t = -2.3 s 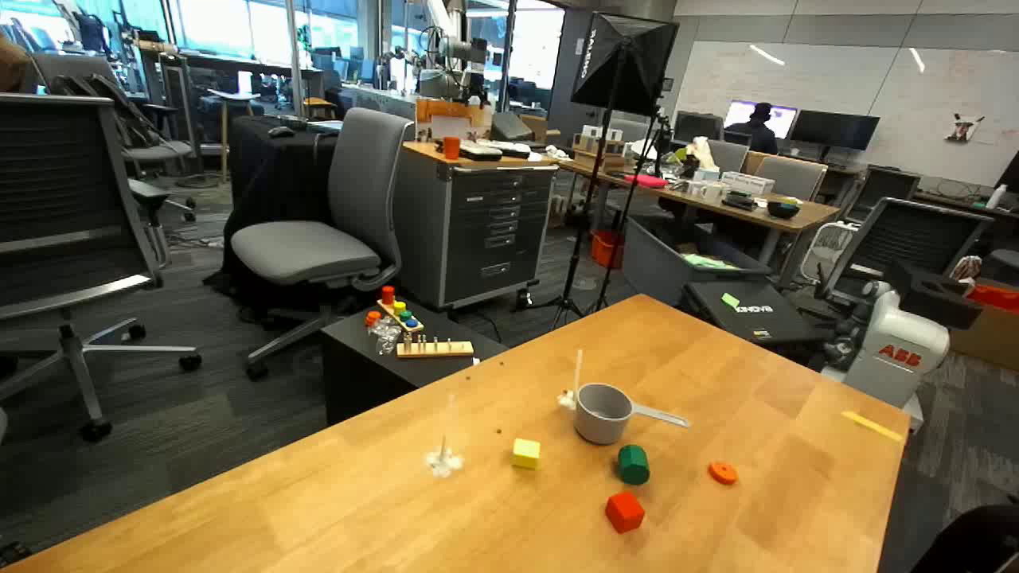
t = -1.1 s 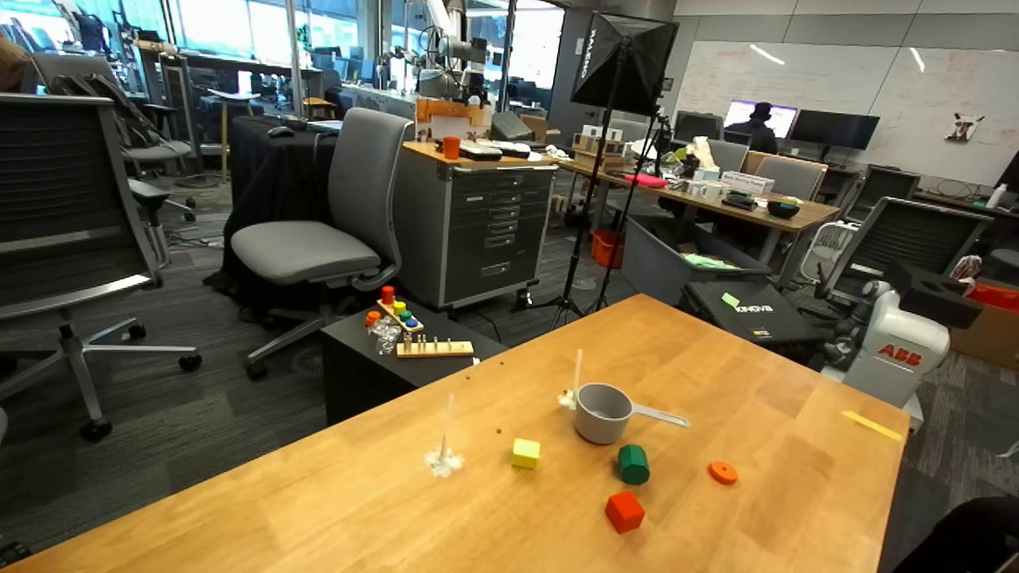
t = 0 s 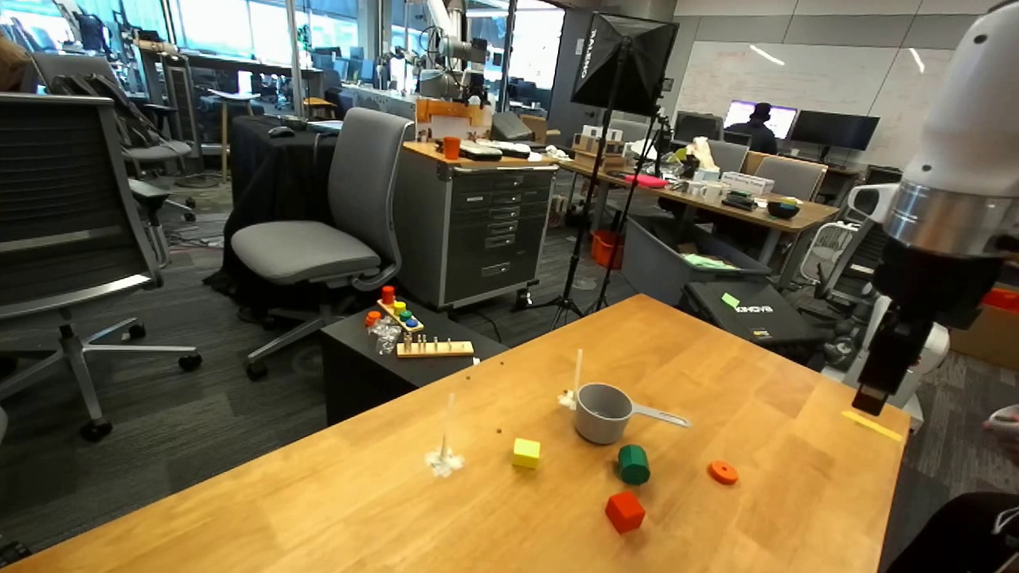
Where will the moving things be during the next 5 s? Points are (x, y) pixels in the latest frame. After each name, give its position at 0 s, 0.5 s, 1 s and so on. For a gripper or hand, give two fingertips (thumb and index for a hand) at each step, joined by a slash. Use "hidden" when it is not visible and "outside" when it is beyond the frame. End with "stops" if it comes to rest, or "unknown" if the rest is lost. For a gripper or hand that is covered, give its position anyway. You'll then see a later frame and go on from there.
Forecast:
red cube: (624, 511) (624, 511) (624, 511) (624, 511) (624, 511) (624, 511) (624, 511) (624, 511) (624, 511) (622, 511) (612, 459)
human hand: (997, 419)/(990, 430) (997, 404)/(982, 416) (954, 415)/(926, 425) (978, 426)/(959, 442) (966, 437)/(940, 445) (936, 445)/(913, 454) (915, 454)/(901, 468) (910, 473)/(895, 489) (904, 484)/(892, 500) (918, 460)/(901, 472) (932, 405)/(910, 414)
gripper: (883, 366)/(865, 408) (874, 374)/(860, 418) (790, 390)/(804, 443) (727, 405)/(756, 458) (715, 415)/(749, 467) (689, 431)/(744, 483) (655, 436)/(708, 487) (630, 456)/(678, 507) (613, 482)/(661, 535) (612, 491)/(641, 526) (612, 464)/(627, 484)

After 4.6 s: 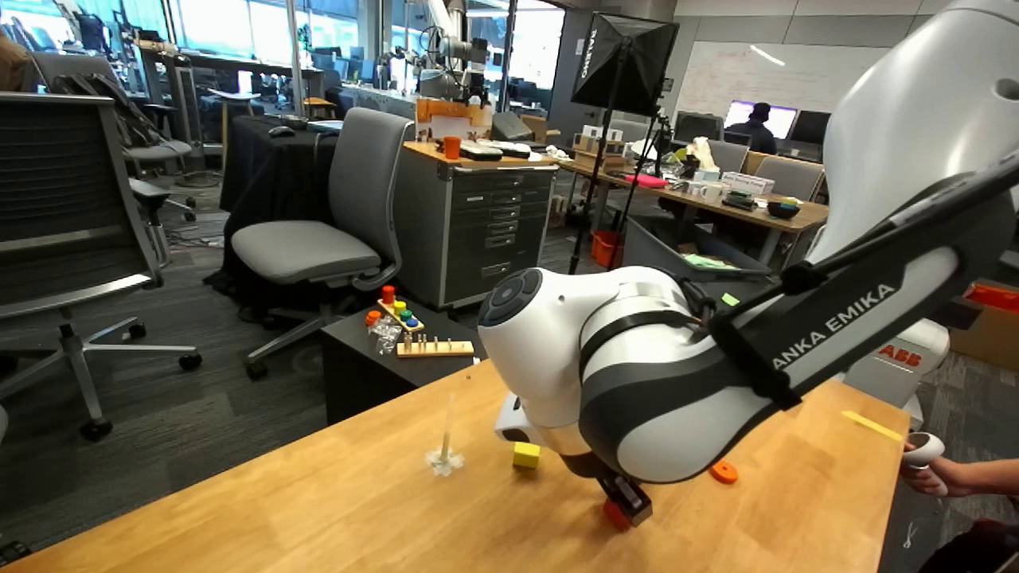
red cube: (621, 511) (610, 446) (608, 415) (609, 401) (611, 387) (601, 403) (592, 419) stops
human hand: (920, 455)/(903, 466) (935, 393)/(912, 401) (923, 380)/(902, 387) (900, 391)/(882, 399) (876, 403)/(862, 411) (879, 408)/(868, 419) (899, 416)/(885, 430) (930, 428)/(910, 441) (912, 420)/(897, 435) (910, 416)/(893, 427) (952, 431)/(926, 436)
gripper: (614, 491)/(637, 520) (609, 448)/(624, 468) (619, 341)/(630, 358) (642, 367)/(652, 384) (618, 379)/(626, 397) (604, 368)/(610, 386) (603, 357)/(617, 398) (581, 386)/(600, 433) (566, 403)/(570, 459) (558, 396)/(570, 448) (562, 389)/(583, 437)

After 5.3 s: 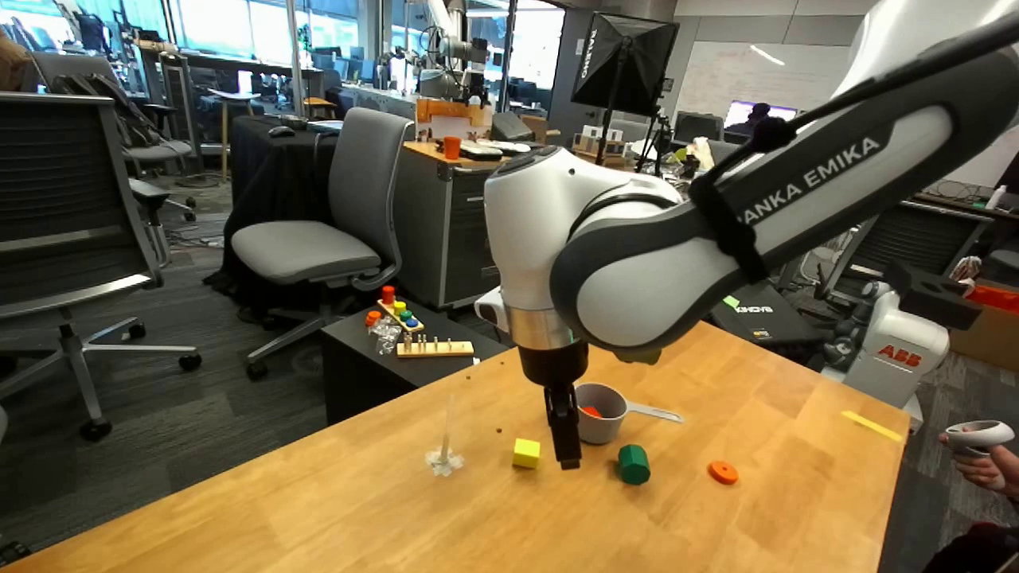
yellow cube: (525, 454) (525, 454) (526, 454) (527, 449) (527, 428) (527, 406) (551, 382) (596, 355) (627, 363) (645, 385) (630, 391)
human hand: (979, 441)/(947, 442) (930, 431)/(910, 445) (915, 439)/(900, 457) (911, 430)/(898, 446) (923, 405)/(904, 418) (934, 381)/(911, 390) outside outside outside (992, 410)/(967, 411) (956, 413)/(929, 415)
gripper: (562, 411)/(571, 464) (558, 418)/(542, 471) (546, 417)/(525, 467) (531, 430)/(516, 464) (530, 427)/(521, 444) (530, 411)/(521, 427) (528, 350)/(517, 364) (588, 331)/(578, 345) (632, 358)/(624, 373) (637, 373)/(629, 388) (623, 381)/(615, 397)

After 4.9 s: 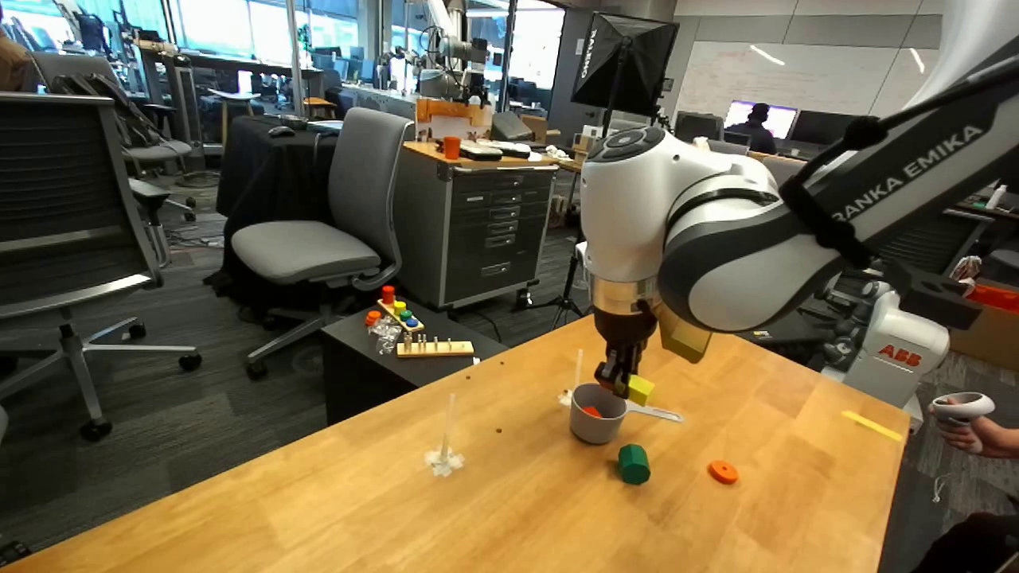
yellow cube: (639, 390) (606, 392) (594, 395) stops
human hand: (962, 414)/(935, 417) (941, 410)/(912, 410) outside outside outside outside (1005, 419)/(976, 430) (988, 429)/(954, 437) (988, 435)/(953, 442) (987, 439)/(953, 447) (984, 445)/(949, 453)
gripper: (629, 379)/(621, 394) (599, 380)/(591, 395) (594, 367)/(574, 401) (588, 361)/(565, 407) (589, 360)/(574, 415) (635, 415)/(630, 468) (673, 426)/(669, 465) (663, 419)/(678, 466) (641, 413)/(657, 462) (639, 419)/(650, 469) (639, 428)/(645, 478)

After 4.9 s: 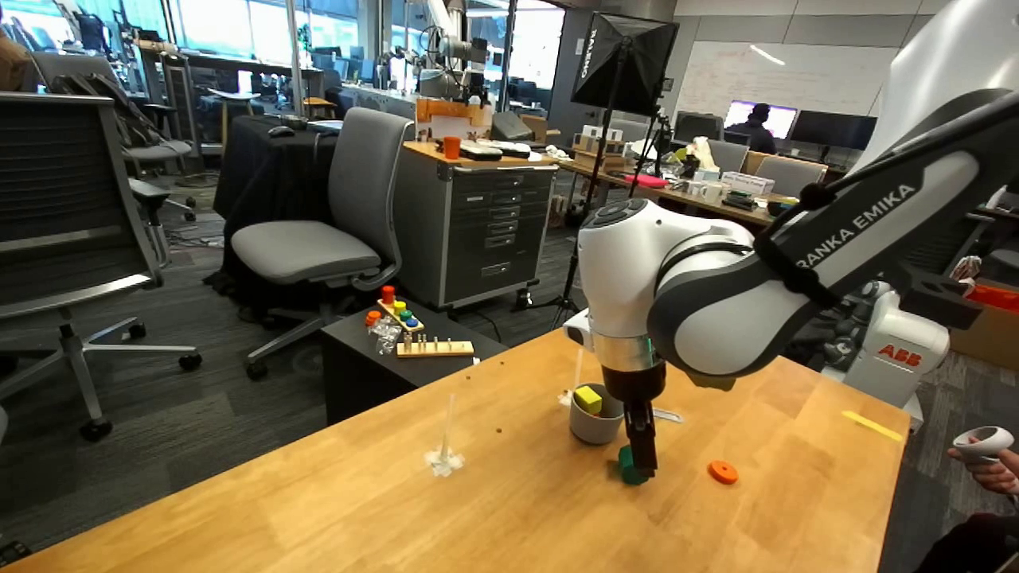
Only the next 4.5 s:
green faceted block: (634, 465) (633, 465) (632, 465) (606, 422) (588, 388) (586, 386) (592, 385) (599, 382) (590, 392) (583, 399)
human hand: (984, 446)/(949, 454) (984, 442)/(951, 450) (984, 438)/(952, 446) (971, 397)/(939, 399) (974, 395)/(940, 400) (964, 398)/(938, 405) (957, 399)/(931, 405) (952, 401)/(922, 404) (957, 402)/(928, 407) (962, 403)/(933, 409)
gripper: (638, 425)/(646, 474) (639, 443)/(642, 487) (636, 459)/(636, 482) (613, 427)/(610, 447) (593, 383)/(588, 402) (593, 386)/(587, 404) (603, 386)/(595, 403) (608, 383)/(599, 399) (612, 376)/(594, 406) (615, 374)/(595, 409)

